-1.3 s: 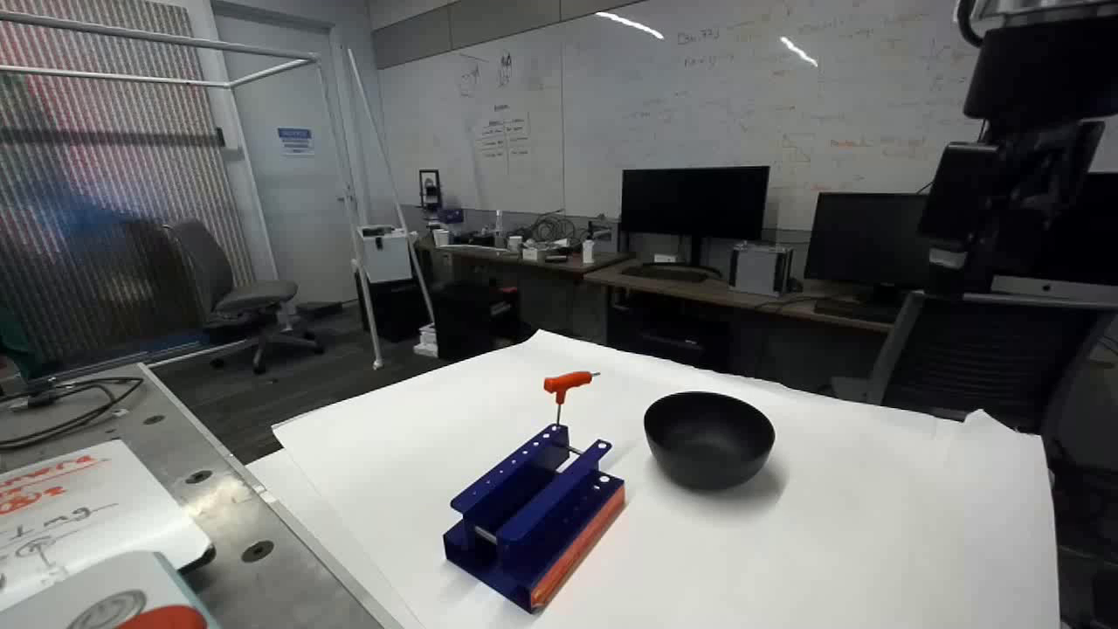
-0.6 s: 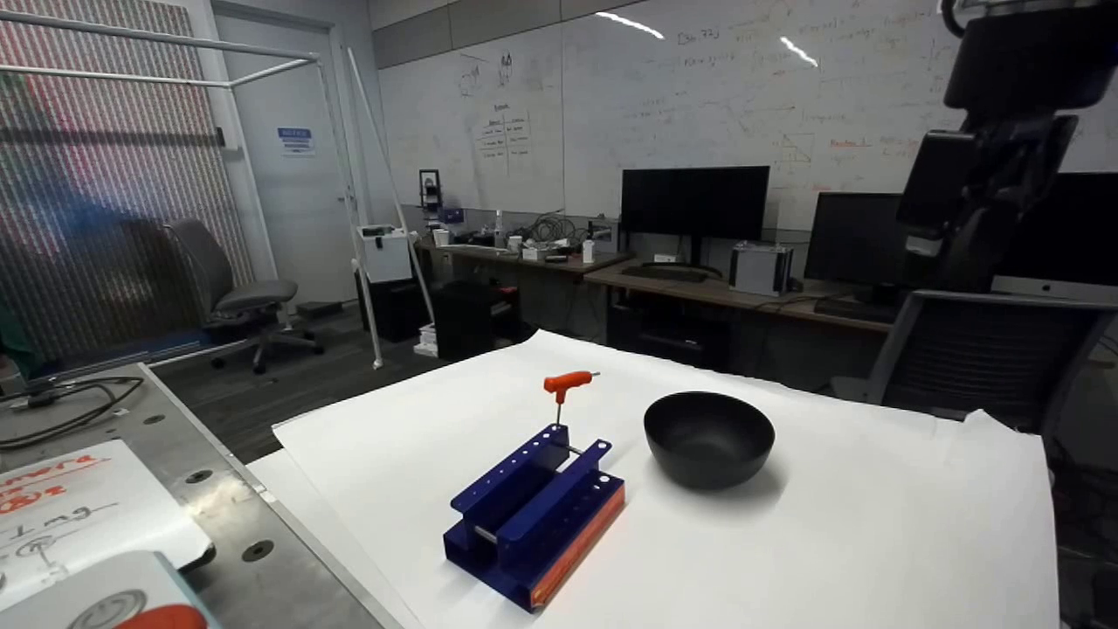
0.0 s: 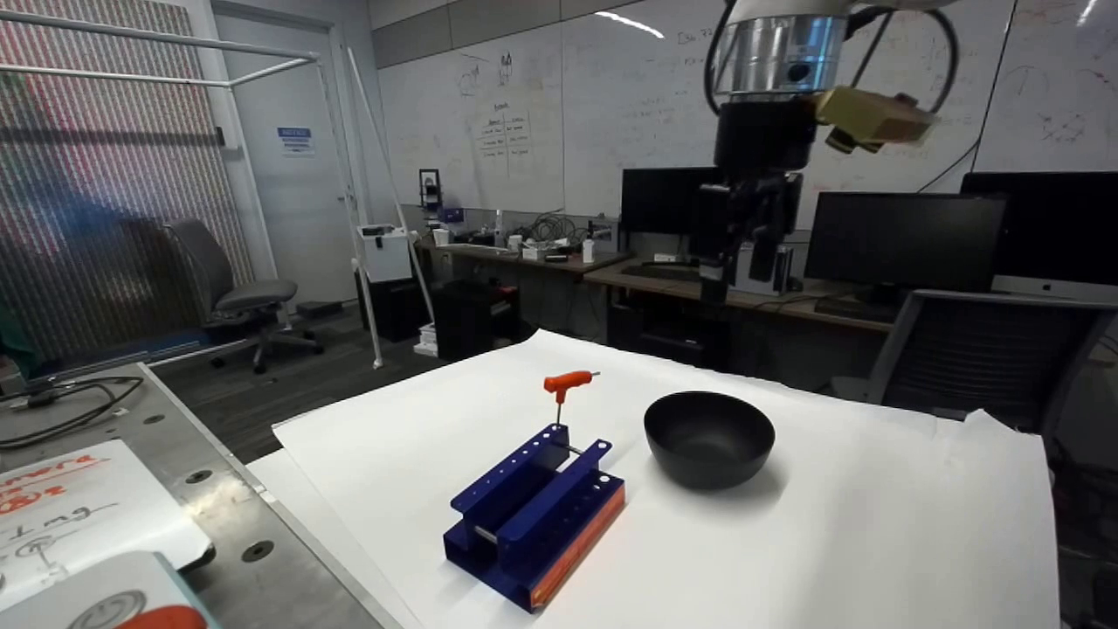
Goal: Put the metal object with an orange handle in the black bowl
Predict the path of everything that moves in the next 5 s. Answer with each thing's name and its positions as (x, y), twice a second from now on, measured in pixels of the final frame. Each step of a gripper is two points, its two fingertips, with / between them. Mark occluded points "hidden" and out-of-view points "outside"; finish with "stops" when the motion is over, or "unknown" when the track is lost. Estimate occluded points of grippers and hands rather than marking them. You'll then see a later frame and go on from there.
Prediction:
orange T-handle hex key: (564, 407) (564, 407) (564, 407) (564, 407) (564, 407) (564, 407) (564, 407) (564, 407) (566, 407) (560, 394) (574, 334)
gripper: (763, 282)/(719, 302) (680, 308)/(643, 333) (622, 346)/(587, 374) (603, 367)/(576, 396) (593, 358)/(574, 385) (583, 360)/(563, 382) (578, 361)/(560, 384) (566, 359)/(560, 383) (566, 399)/(567, 412) (563, 396)/(564, 401) (557, 322)/(557, 327)

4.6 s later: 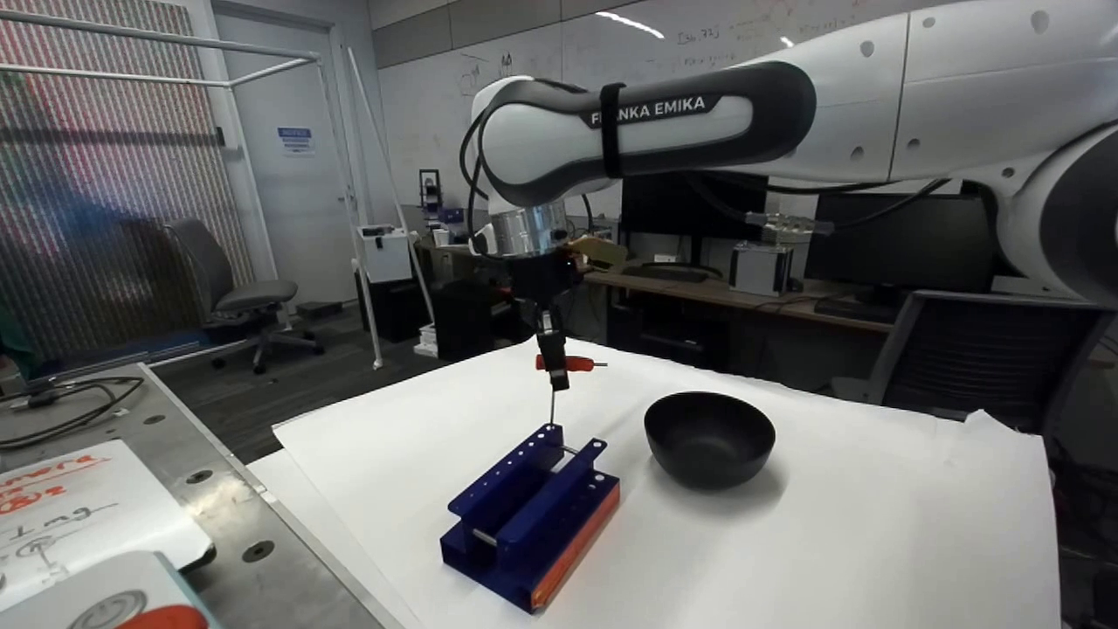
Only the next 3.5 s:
orange T-handle hex key: (559, 391) (577, 319) (611, 319) (652, 355) (693, 391) (690, 408) (662, 423) (662, 416)
gripper: (561, 388)/(562, 393) (564, 303)/(562, 309) (637, 315)/(635, 321) (680, 359)/(675, 365) (694, 388)/(689, 393) (695, 407)/(687, 414) (698, 403)/(673, 422) (648, 386)/(622, 399)

